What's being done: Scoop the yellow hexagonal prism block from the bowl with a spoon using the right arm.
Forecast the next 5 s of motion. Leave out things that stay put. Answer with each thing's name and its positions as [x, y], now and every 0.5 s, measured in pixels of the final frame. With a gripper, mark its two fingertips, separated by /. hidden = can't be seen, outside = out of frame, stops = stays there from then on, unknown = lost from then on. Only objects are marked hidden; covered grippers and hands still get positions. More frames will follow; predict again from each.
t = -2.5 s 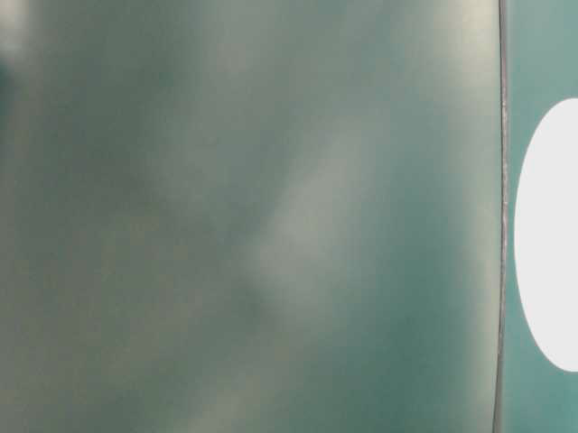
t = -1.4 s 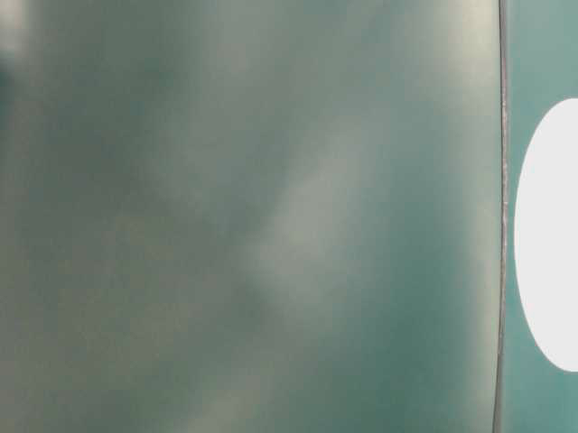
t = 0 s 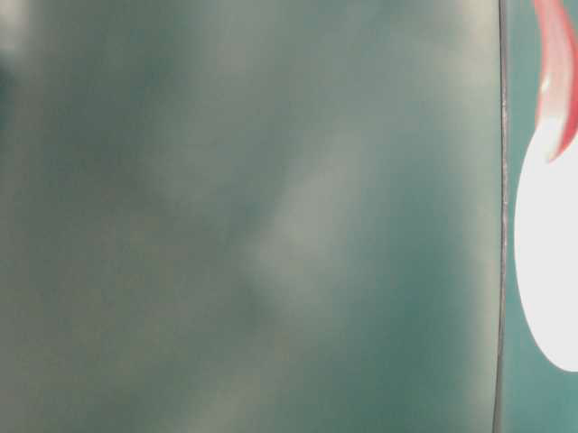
red plastic spoon: [555, 32] [479, 82] [481, 104] [497, 119] [514, 134] [562, 136] [568, 157] [564, 182] [536, 205] [483, 205] [472, 163]
robot's right gripper: outside [442, 44]/[442, 59] [441, 81]/[443, 90] [479, 114]/[474, 118] [490, 120]/[481, 121] [546, 130]/[529, 130] [550, 153]/[532, 152] [549, 187]/[530, 183] [537, 199]/[519, 194] [443, 209]/[436, 203] [432, 155]/[428, 155]

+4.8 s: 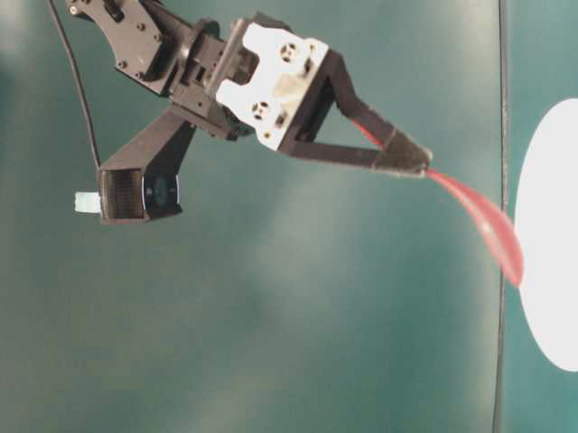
red plastic spoon: [451, 187] [497, 135] [538, 130] [566, 144] [564, 176] [555, 204] [548, 221] [540, 232] [530, 243] [520, 248] [461, 243]
yellow hexagonal prism block: hidden hidden hidden hidden hidden hidden hidden [576, 335] [575, 342] [565, 347] [491, 334]
robot's right gripper: [420, 180]/[416, 178] [458, 131]/[449, 134] [506, 126]/[491, 129] [550, 140]/[530, 141] [551, 172]/[530, 169] [536, 205]/[518, 198] [534, 217]/[516, 209] [521, 231]/[505, 221] [512, 240]/[497, 229] [501, 241]/[487, 230] [469, 234]/[459, 224]

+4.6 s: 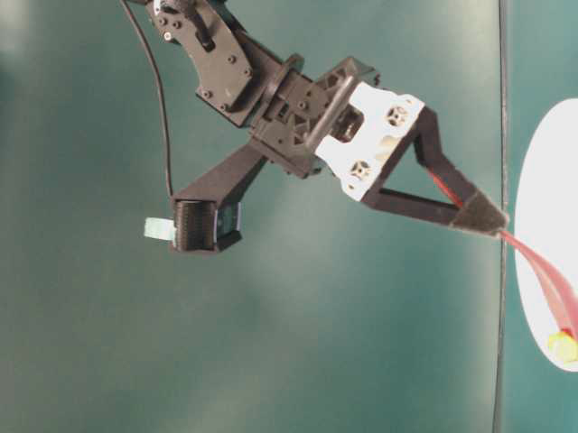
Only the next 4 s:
red plastic spoon: [518, 248] [452, 242] [385, 236] [312, 222] [275, 204] [259, 194] stops
yellow hexagonal prism block: [564, 347] [478, 331] [393, 315] [309, 296] [272, 266] [256, 247] stops
robot's right gripper: [498, 243]/[484, 231] [460, 231]/[452, 220] [376, 217]/[377, 207] [301, 198]/[309, 191] [235, 162]/[251, 160] stops

